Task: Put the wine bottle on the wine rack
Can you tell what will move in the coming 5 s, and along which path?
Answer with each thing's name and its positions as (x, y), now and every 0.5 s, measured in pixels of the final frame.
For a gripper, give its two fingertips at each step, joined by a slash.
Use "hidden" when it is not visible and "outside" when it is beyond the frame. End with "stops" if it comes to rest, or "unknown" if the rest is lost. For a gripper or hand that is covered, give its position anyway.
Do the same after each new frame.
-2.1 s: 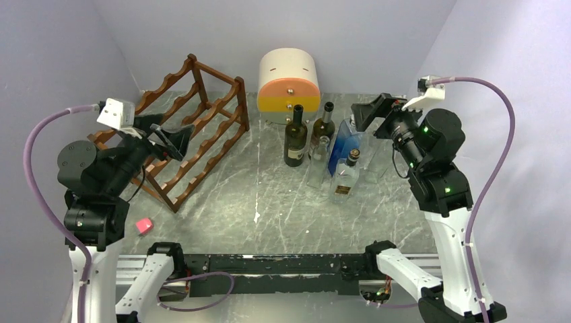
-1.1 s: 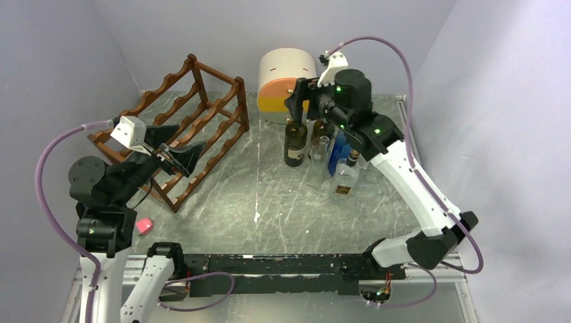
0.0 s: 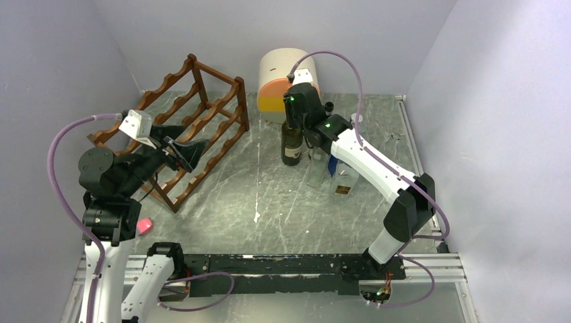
white-label wine bottle: (291, 139) (276, 153) (272, 168) (272, 168) (270, 163) (267, 156) (264, 137) (256, 138) (256, 144) (255, 149) (255, 154)
robot's left gripper: (185, 126)/(207, 138) (204, 134)/(219, 147) (250, 157)/(262, 175) (258, 169)/(271, 187) (259, 172)/(272, 188) (257, 158)/(268, 179) (241, 128)/(253, 153) (235, 119)/(241, 143) (238, 122)/(240, 144) (242, 130)/(242, 152) (243, 131)/(241, 151)
robot's right gripper: (290, 114)/(297, 112) (279, 128)/(285, 125) (281, 141)/(287, 140) (279, 141)/(286, 139) (280, 136)/(286, 135) (281, 135)/(295, 131) (295, 134)/(315, 121) (297, 135)/(319, 119) (289, 161)/(304, 141) (281, 184)/(290, 165) (281, 181)/(285, 174)

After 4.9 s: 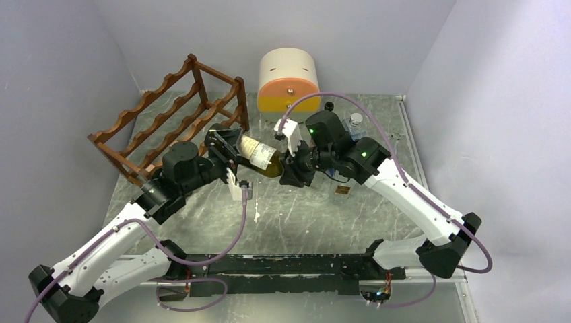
white-label wine bottle: (255, 154) (256, 153) (257, 150) (256, 143) (254, 139) (265, 127) (259, 148) (227, 172) (206, 181) (187, 176) (166, 168)
robot's left gripper: (243, 131)/(241, 151) (243, 132)/(241, 154) (239, 122)/(242, 150) (231, 124)/(239, 155) (220, 133)/(229, 161) (219, 123)/(232, 153) (188, 102)/(220, 122) (189, 102)/(220, 122) (171, 101)/(205, 115) (171, 95)/(206, 105) (169, 99)/(204, 111)
robot's right gripper: (281, 181)/(284, 174) (279, 183)/(284, 175) (284, 174)/(289, 167) (286, 172)/(291, 163) (285, 164)/(292, 157) (289, 158)/(296, 152) (282, 176)/(288, 170) (248, 198)/(253, 193) (233, 206)/(239, 200) (213, 201)/(219, 195) (184, 191)/(190, 186)

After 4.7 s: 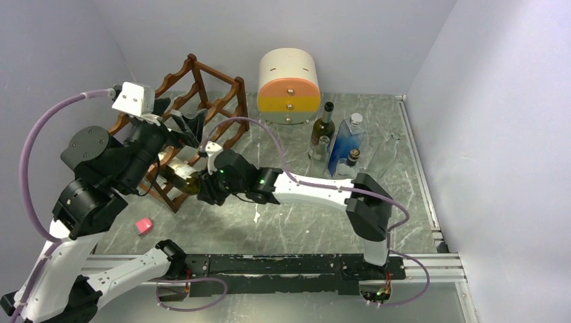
white-label wine bottle: (175, 172) (159, 165) (156, 163) (153, 161) (153, 161) (152, 161) (145, 156) (141, 153) stops
robot's left gripper: (172, 98)/(207, 108) (168, 102)/(202, 114) (167, 104)/(202, 116) (166, 104)/(200, 117) (164, 105)/(199, 117) (166, 106)/(201, 120) (172, 108)/(206, 122) (176, 110)/(209, 124) (171, 114)/(203, 123) (203, 141)/(228, 152) (219, 158)/(241, 167)
robot's right gripper: (199, 196)/(205, 191) (177, 186)/(183, 181) (171, 183)/(177, 179) (161, 180)/(175, 170) (165, 177)/(183, 165) (182, 189)/(197, 178) (185, 195)/(191, 190) (178, 193)/(190, 184) (203, 180)/(220, 169) (278, 119)/(302, 119) (323, 103)/(339, 104)

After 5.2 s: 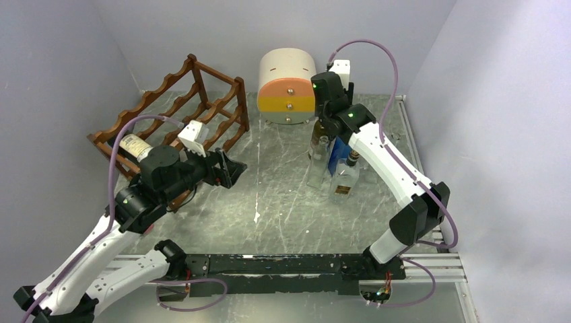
brown-label wine bottle: (322, 134) (322, 134) (304, 142) (285, 151) (273, 158) (269, 165) (267, 170) (266, 172) (260, 159) (256, 147) (244, 141)
robot's left gripper: (224, 156)/(246, 164) (226, 153)/(248, 163) (228, 151)/(250, 162) (239, 153)/(259, 168) (246, 150)/(265, 166) (257, 157)/(271, 179) (264, 164)/(276, 184) (272, 169)/(279, 188) (264, 148)/(272, 171) (260, 135)/(261, 160) (256, 129)/(252, 151)
robot's right gripper: (327, 105)/(342, 105) (325, 110)/(333, 110) (312, 109)/(319, 108) (292, 117)/(298, 115) (284, 127)/(289, 125) (280, 130)/(285, 127) (282, 138)/(286, 134) (283, 143)/(287, 140) (290, 134)/(306, 121) (293, 138)/(306, 123) (275, 164)/(287, 149)

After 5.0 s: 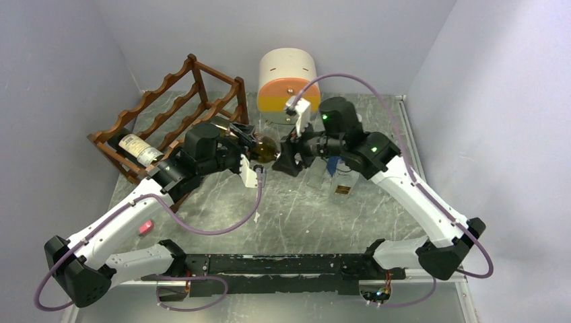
brown-label wine bottle: (243, 141) (241, 144) (241, 143) (241, 143) (244, 139) (248, 135) (258, 134) (253, 149) (236, 158) (223, 165) (206, 158)
robot's left gripper: (255, 129)/(252, 151) (256, 131)/(251, 151) (255, 131)/(250, 152) (254, 131)/(249, 152) (254, 132)/(248, 153) (252, 125)/(249, 150) (235, 117)/(243, 145) (201, 114)/(230, 130) (187, 113)/(219, 126) (191, 116)/(222, 128) (193, 117)/(224, 129)
robot's right gripper: (273, 166)/(285, 150) (268, 169)/(278, 158) (270, 174)/(280, 163) (267, 178)/(279, 164) (269, 172)/(274, 167) (275, 166)/(281, 161) (282, 166)/(288, 161) (276, 180)/(282, 176) (259, 187)/(264, 182) (248, 192)/(253, 186) (233, 185)/(238, 180)

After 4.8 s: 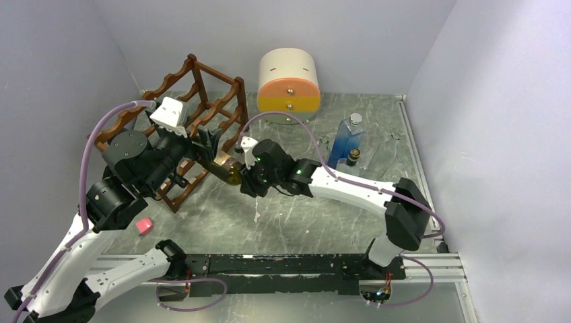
brown-label wine bottle: (217, 163) (189, 149) (178, 141) (170, 137) (167, 137) (164, 135) stops
robot's left gripper: (191, 116)/(222, 128) (194, 118)/(225, 130) (188, 116)/(219, 128) (194, 122)/(224, 133) (195, 128)/(225, 139) (189, 128)/(220, 137) (186, 127)/(217, 136) (180, 125)/(211, 134) (183, 125)/(213, 135) (186, 125)/(217, 135) (188, 125)/(218, 135)
robot's right gripper: (242, 189)/(247, 184) (216, 174)/(221, 169) (200, 166)/(205, 161) (196, 163)/(201, 158) (196, 161)/(201, 156) (192, 159)/(200, 151) (190, 157)/(204, 146) (202, 155)/(214, 146) (210, 160)/(212, 158) (206, 161)/(208, 160) (211, 164)/(217, 160)

